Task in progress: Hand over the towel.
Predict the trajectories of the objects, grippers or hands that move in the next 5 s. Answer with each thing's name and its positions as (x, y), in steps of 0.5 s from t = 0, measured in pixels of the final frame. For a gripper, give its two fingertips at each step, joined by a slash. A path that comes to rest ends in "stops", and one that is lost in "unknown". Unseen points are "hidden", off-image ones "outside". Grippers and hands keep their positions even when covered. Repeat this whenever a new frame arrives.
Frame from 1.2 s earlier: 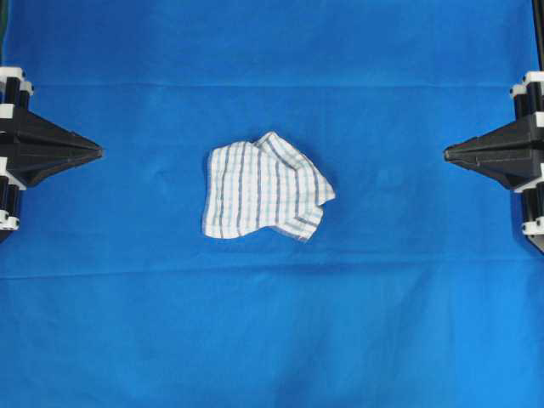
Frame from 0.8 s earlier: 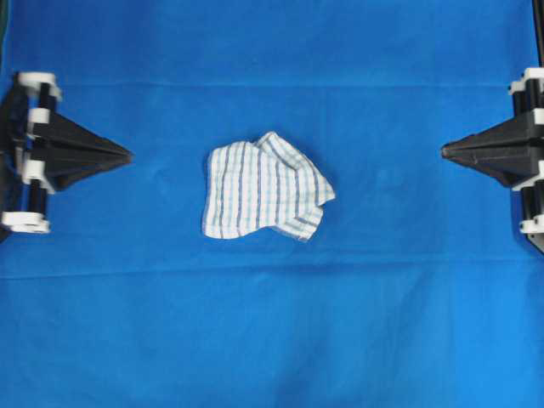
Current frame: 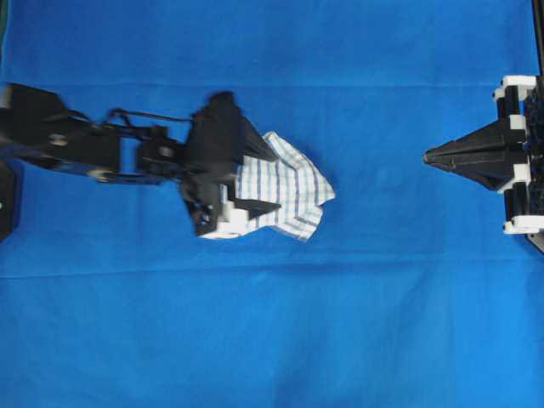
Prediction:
white towel with blue stripes: (264, 188) (264, 188) (265, 188) (275, 172) (270, 165) (257, 163) (243, 161) (225, 159) (226, 157) (232, 157) (263, 157)
robot's left gripper: (284, 149)/(288, 211) (298, 176)/(302, 230) (296, 198)/(296, 204) (288, 157)/(288, 165) (236, 125)/(236, 134) (243, 130)/(243, 140) (247, 133)/(246, 142) (247, 134)/(247, 143) (247, 130)/(247, 140) (245, 96)/(245, 167) (170, 83)/(166, 171)
robot's right gripper: (422, 180)/(420, 160) (416, 182)/(415, 163) (416, 181)/(414, 162) (417, 179)/(416, 160) (422, 175)/(420, 155) (389, 177)/(387, 151) (273, 209)/(272, 133) (212, 205)/(213, 140) (212, 184)/(212, 160) (216, 183)/(216, 158) (274, 179)/(274, 154)

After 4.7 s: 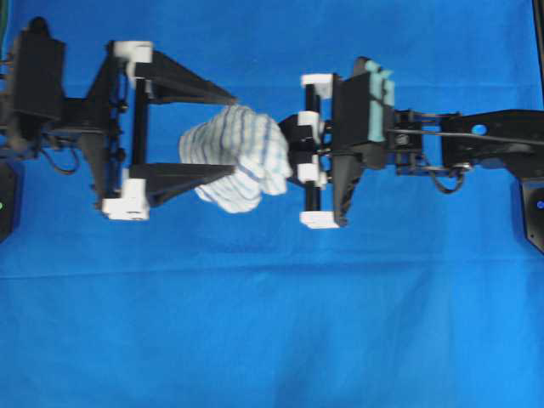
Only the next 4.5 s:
white towel with blue stripes: (237, 157) (276, 157) (304, 159) (278, 169) (270, 172) (257, 173) (246, 172) stops
robot's left gripper: (227, 84)/(226, 172) (153, 85)/(148, 173) (153, 88)/(148, 175) (153, 88)/(148, 174) (154, 89)/(149, 175) (154, 89)/(149, 175) (155, 92)/(150, 177) (133, 92)/(127, 178) (71, 117)/(64, 194) (65, 134)/(58, 204)
robot's right gripper: (228, 182)/(228, 157) (301, 179)/(300, 154) (295, 174)/(296, 151) (279, 188)/(281, 170) (284, 197)/(287, 169) (280, 185)/(286, 125) (336, 158)/(340, 83) (378, 158)/(382, 82) (470, 179)/(473, 108) (469, 185)/(472, 119)

